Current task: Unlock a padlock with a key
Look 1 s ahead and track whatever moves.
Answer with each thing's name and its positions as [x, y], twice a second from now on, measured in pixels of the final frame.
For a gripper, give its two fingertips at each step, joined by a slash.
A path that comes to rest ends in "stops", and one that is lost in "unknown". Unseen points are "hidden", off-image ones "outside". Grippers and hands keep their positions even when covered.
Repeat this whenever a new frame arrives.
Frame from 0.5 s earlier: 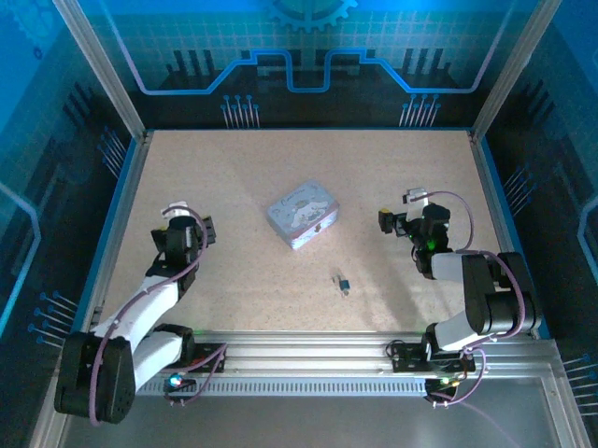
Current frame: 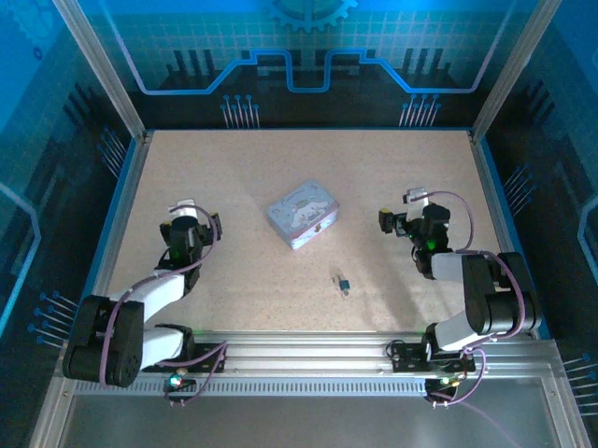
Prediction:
robot's left gripper: [172, 220]/[205, 213] [182, 209]/[216, 207] [193, 212]/[225, 211]

